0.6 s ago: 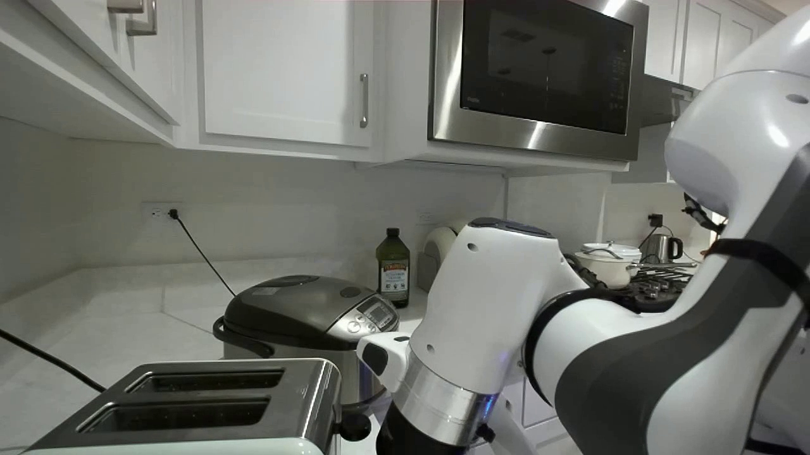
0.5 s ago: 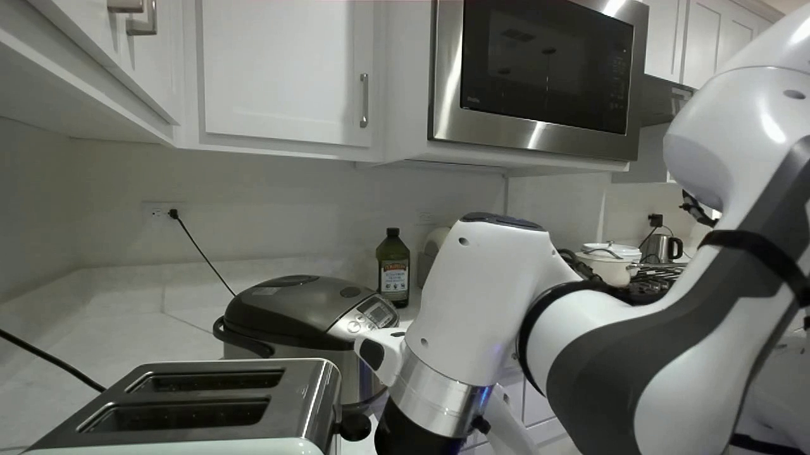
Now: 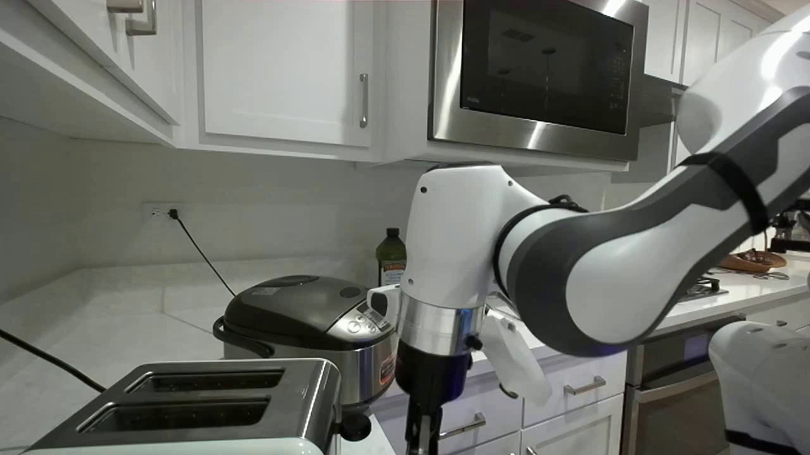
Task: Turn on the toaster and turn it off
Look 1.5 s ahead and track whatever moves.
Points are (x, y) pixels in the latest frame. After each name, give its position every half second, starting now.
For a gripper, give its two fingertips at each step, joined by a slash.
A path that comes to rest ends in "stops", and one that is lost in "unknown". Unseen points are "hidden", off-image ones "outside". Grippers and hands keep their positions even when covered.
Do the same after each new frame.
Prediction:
gripper: outside (486, 403)/(486, 403) (528, 348)/(527, 366) (532, 330)/(520, 350)

